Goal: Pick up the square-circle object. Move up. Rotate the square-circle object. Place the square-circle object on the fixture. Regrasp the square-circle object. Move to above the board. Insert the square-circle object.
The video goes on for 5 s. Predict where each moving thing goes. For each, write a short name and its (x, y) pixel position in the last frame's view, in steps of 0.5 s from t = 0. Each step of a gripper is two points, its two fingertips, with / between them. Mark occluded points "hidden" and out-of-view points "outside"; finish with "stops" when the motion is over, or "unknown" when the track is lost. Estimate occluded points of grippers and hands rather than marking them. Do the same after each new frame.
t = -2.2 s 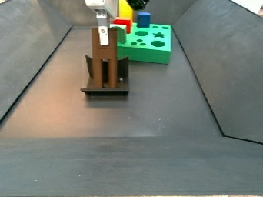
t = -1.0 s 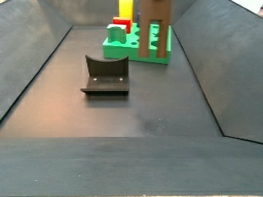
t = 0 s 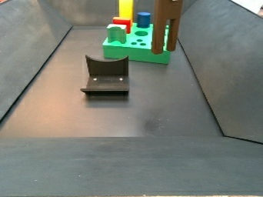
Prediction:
brown two-pronged square-circle piece: (167, 18) (168, 19) (169, 19) (170, 19) (170, 22) (168, 36) (166, 48) (165, 54) (165, 57) stops
gripper: outside outside/(178, 0) outside outside outside (162, 14)/(178, 14) (158, 40)/(173, 40) (157, 46)/(171, 46) (157, 46)/(171, 46) (148, 41)/(180, 41) (151, 17)/(186, 18)

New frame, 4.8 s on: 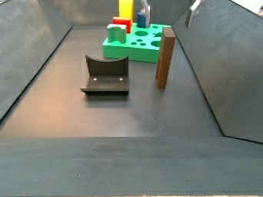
brown two-pronged square-circle piece: (165, 57) (165, 57) (165, 57) (165, 57) (165, 57) (165, 57) (165, 57) (165, 54) (165, 42) (166, 24) (167, 12)
gripper: (150, 25)/(184, 25) (152, 17)/(188, 20) (153, 16)/(187, 23) (157, 14)/(184, 25) (161, 14)/(179, 26) (166, 14)/(174, 26) (164, 29)/(171, 43) (163, 45)/(166, 52) (163, 29)/(166, 36) (163, 1)/(167, 6) outside

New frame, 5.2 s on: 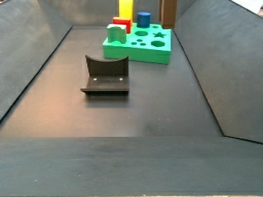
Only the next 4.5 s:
brown two-pronged square-circle piece: (168, 7) (162, 3) hidden hidden hidden hidden hidden (163, 7) (161, 8) (160, 10)
gripper: outside outside outside outside outside outside outside outside outside (155, 5)/(164, 5)

